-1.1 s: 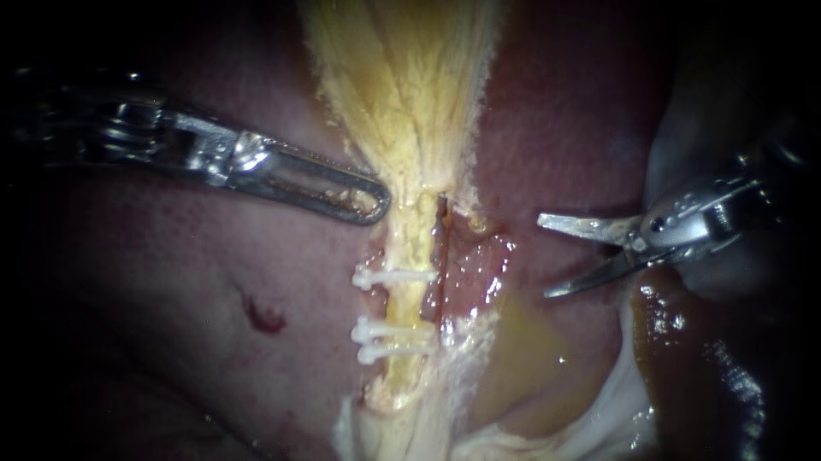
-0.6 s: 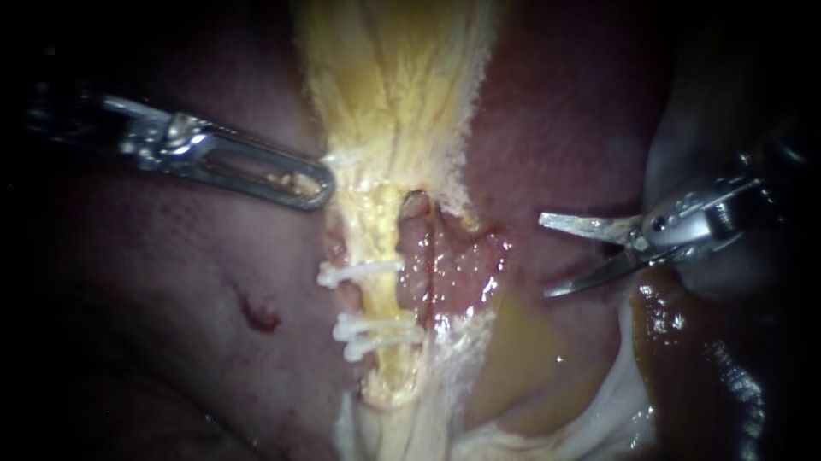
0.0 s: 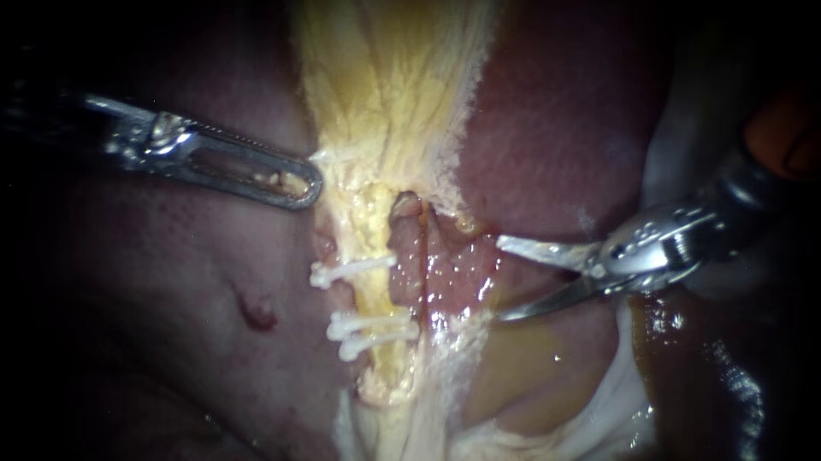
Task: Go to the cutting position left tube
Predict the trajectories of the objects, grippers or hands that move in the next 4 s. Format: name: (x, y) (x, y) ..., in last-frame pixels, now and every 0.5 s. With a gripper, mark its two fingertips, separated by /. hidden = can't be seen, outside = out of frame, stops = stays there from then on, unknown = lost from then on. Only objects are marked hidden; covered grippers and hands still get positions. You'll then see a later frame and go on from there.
left gripper: (321, 183)/(317, 191) (335, 191)/(331, 199) (335, 191)/(331, 199) (335, 191)/(331, 199) (336, 191)/(332, 199) (344, 190)/(340, 197) (348, 186)/(344, 193) (342, 185)/(338, 193) (337, 184)/(333, 192)
right gripper: (498, 242)/(493, 319) (404, 291)/(407, 361) (395, 280)/(391, 350) (386, 269)/(375, 339) (368, 283)/(358, 343) (332, 288)/(323, 343) (312, 287)/(317, 346) (305, 302)/(318, 369) (300, 314)/(319, 387)

